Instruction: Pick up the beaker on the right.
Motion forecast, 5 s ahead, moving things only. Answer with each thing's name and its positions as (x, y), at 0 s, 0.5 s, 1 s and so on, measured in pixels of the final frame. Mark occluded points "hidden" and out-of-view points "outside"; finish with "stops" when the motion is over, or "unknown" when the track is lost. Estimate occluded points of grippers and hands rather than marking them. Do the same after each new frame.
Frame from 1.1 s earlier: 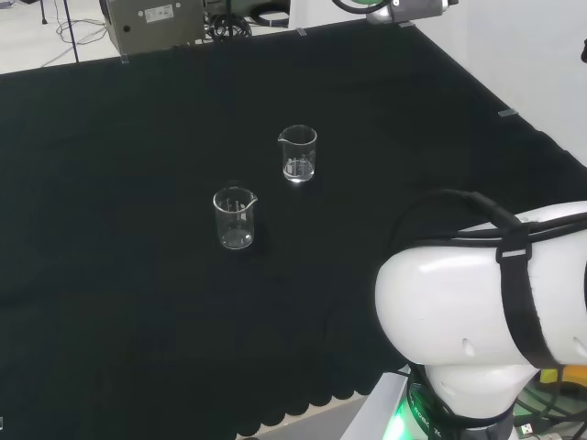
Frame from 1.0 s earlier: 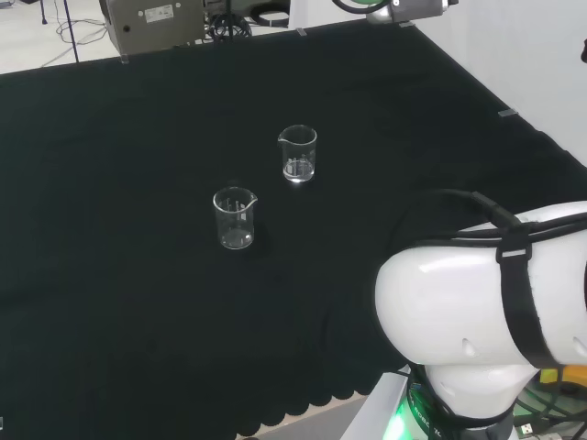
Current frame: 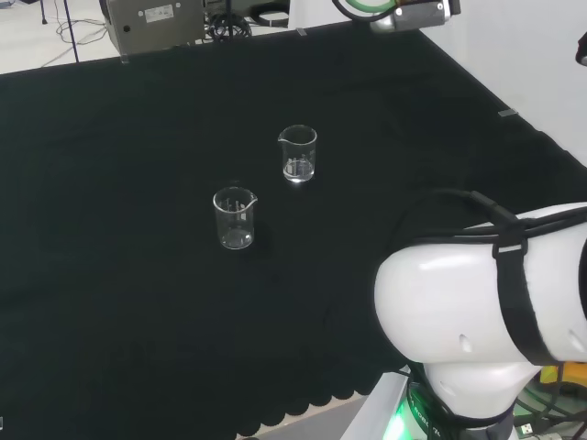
white and black robot hand: hidden hidden (305, 33) (298, 53) (302, 65) (292, 87) (291, 110) (290, 134) (291, 150) (293, 155) (294, 160)

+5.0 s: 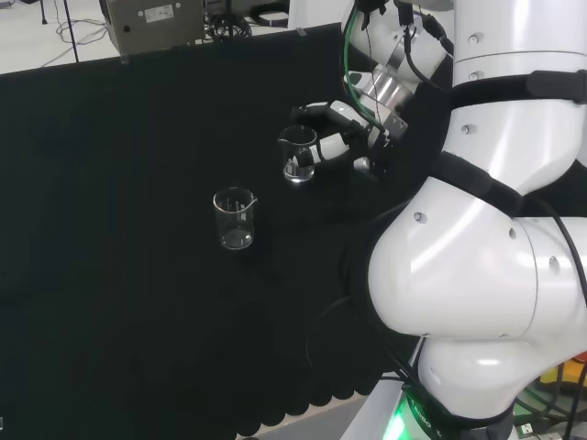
glass beaker with clear liquid: (298, 154) (298, 154) (298, 154) (298, 154) (298, 154) (298, 154) (298, 154) (299, 153) (300, 153) (301, 150) (301, 137)
white and black robot hand: (294, 160) (290, 165) (290, 164) (288, 165) (287, 164) (285, 163) (284, 164) (285, 163) (285, 162) (285, 158) (284, 145)

